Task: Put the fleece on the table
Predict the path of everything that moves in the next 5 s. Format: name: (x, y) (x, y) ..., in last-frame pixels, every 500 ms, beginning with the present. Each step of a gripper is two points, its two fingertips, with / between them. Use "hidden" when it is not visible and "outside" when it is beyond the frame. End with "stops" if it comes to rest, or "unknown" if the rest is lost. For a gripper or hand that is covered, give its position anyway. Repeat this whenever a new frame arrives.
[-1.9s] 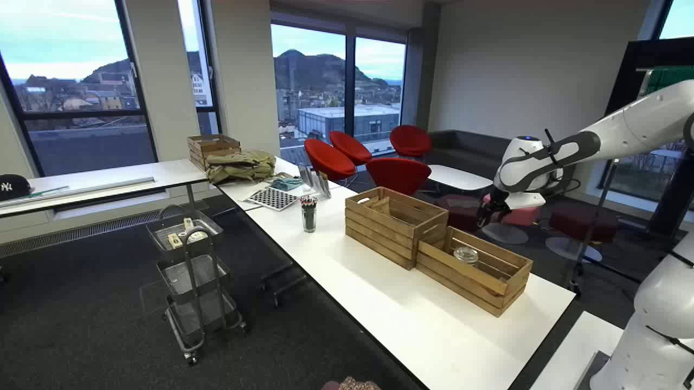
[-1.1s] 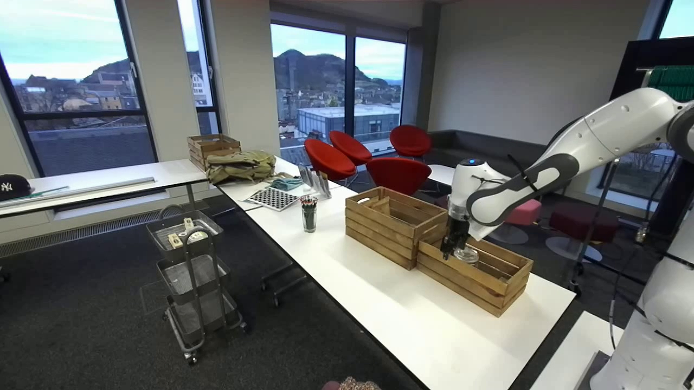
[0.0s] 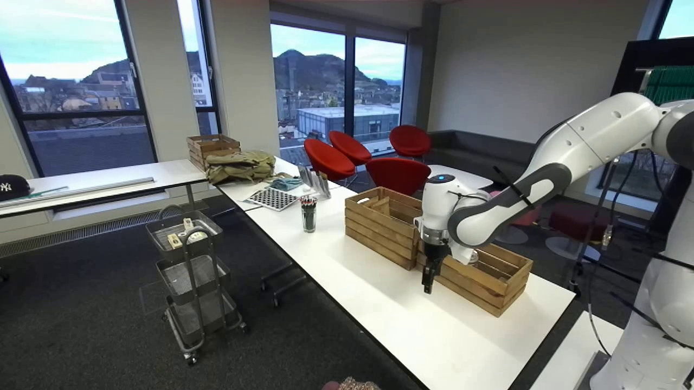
gripper: (435, 274)/(427, 291) (409, 303)/(405, 325) (381, 334)/(382, 362) (370, 365)/outside (357, 358)/(373, 387) (344, 355)/(356, 384) (360, 353)/(370, 379) (359, 360)/(370, 387) (360, 361)/(375, 384) (353, 385)/outside outside

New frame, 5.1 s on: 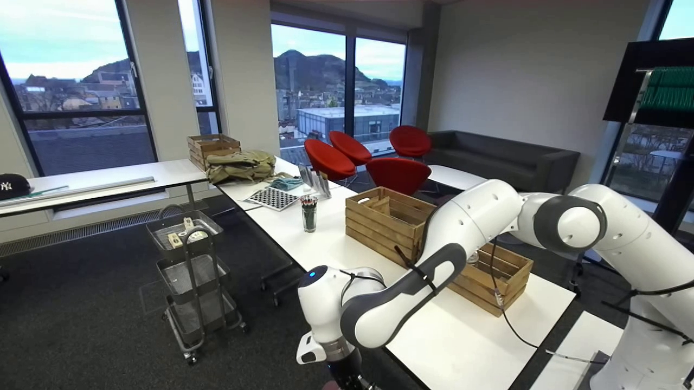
brown speckled fleece: hidden hidden (351, 387) (365, 383) (395, 375) (458, 359) (566, 336) (596, 324) (539, 323) (475, 323) (450, 332)
gripper: outside outside outside (380, 373)/(381, 378) (411, 339)/(412, 344) (478, 298)/(479, 303) (601, 247)/(601, 252) (636, 222)/(633, 226) (565, 199)/(562, 202) (473, 203)/(470, 205) (419, 228)/(417, 230)

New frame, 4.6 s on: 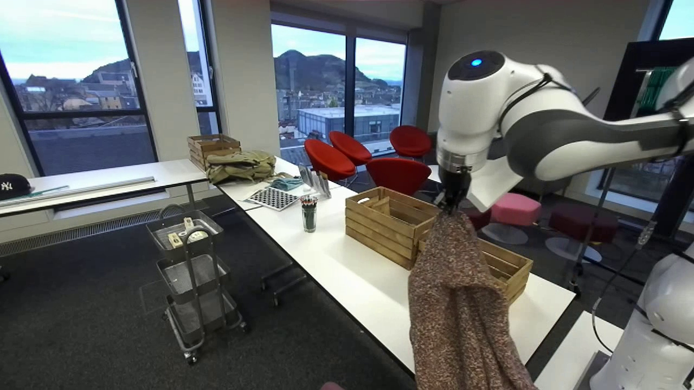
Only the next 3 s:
brown speckled fleece: (462, 323) (447, 334) (432, 346) stops
gripper: (453, 208)/(450, 211) (418, 231)/(416, 233) (402, 259)/(400, 260) (417, 259)/(414, 261) (433, 262)/(428, 265) (444, 258)/(427, 269) (427, 267)/(410, 284)

